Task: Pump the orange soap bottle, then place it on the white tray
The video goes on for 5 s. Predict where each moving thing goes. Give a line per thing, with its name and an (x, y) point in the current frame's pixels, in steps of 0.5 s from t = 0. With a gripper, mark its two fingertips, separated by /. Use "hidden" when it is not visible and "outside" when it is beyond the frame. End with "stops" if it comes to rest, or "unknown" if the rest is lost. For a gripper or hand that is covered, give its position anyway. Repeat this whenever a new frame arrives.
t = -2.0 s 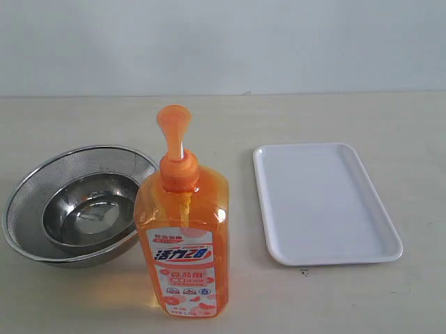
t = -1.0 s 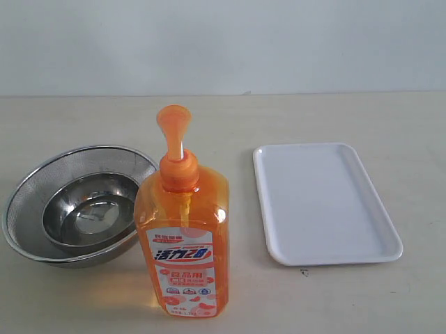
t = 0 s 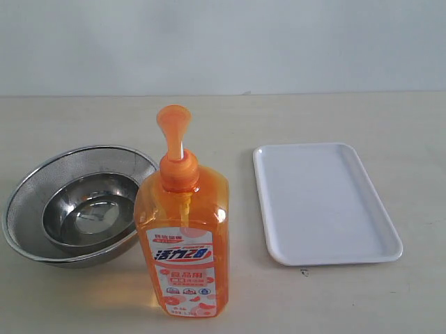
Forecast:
robot's right gripper: outside outside outside (371, 6)/(371, 6) (268, 54)/(268, 54) (299, 39)/(299, 39) (309, 107)/(309, 107) (277, 147)/(306, 121) (190, 175)/(234, 131) (158, 184)/(205, 132) (150, 188)/(195, 138)

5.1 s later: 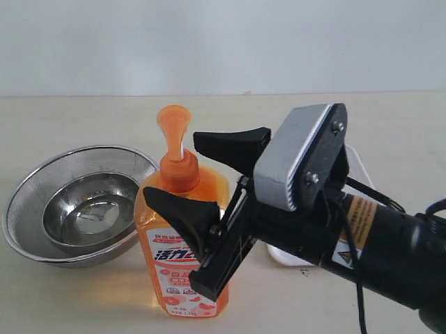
orange soap pump bottle: (183, 225) (194, 215) (205, 205) (210, 198) (209, 193) (209, 189) (207, 187) (204, 188) (203, 189) (203, 189) (198, 193)
robot's right gripper: (147, 192)/(192, 142) (155, 179)/(179, 153) (171, 162)/(195, 140) (192, 124)/(218, 110) (197, 110)/(225, 99) (186, 125)/(221, 108) (169, 153)/(219, 123) (173, 176)/(232, 119) (175, 189)/(230, 130) (168, 215)/(219, 156) (152, 222)/(203, 165)

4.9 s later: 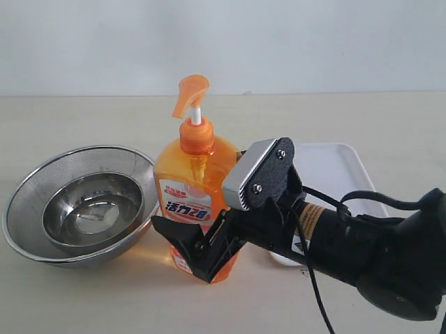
orange soap pump bottle: (198, 193) (197, 193) (194, 196) (199, 191) (213, 132) (213, 122) (208, 145) (210, 154) (214, 157) (203, 160) (203, 160)
robot's right gripper: (154, 220)/(205, 163) (156, 220)/(207, 166) (164, 205)/(199, 171) (171, 194)/(207, 164) (169, 125)/(214, 101) (182, 103)/(234, 94) (181, 135)/(228, 124) (184, 142)/(230, 134) (189, 143)/(234, 136) (165, 133)/(237, 118) (156, 123)/(231, 106)

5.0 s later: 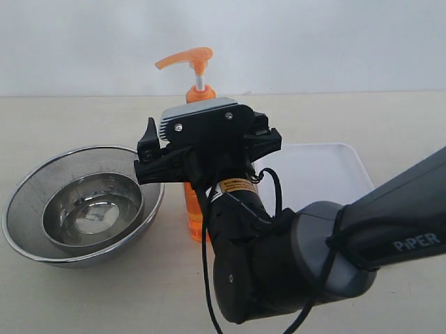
robot's right gripper: (156, 123)/(231, 106) (169, 130)/(245, 111) (150, 182)/(232, 152) (168, 229)/(249, 188) (173, 215)/(253, 169) (174, 199)/(248, 170) (177, 177)/(248, 160) (159, 159)/(229, 144) (161, 158)/(229, 142) (175, 153)/(219, 142) (171, 155)/(215, 143)

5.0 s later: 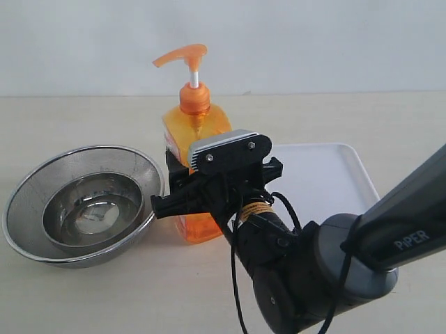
orange soap pump bottle: (199, 159) (197, 161) (196, 162) (195, 162) (190, 163) (185, 165) (179, 163) (182, 158) (192, 152) stops
robot's right gripper: (171, 155)/(215, 143) (160, 164)/(227, 142) (153, 161)/(220, 141) (165, 164)/(215, 149) (160, 172)/(201, 147) (164, 173)/(203, 145) (162, 176)/(197, 143) (164, 173)/(200, 142) (175, 163)/(214, 137) stops

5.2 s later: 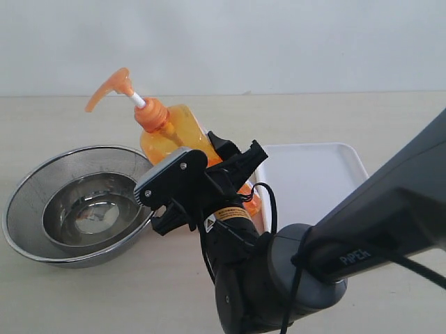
robot's left gripper: outside outside outside (95, 82)/(95, 79) (95, 100)/(96, 99) (87, 74)/(89, 72) (87, 42)/(89, 40) (86, 34)/(88, 33) (88, 74)/(90, 73) (112, 82)/(115, 81) (104, 90)/(107, 90)

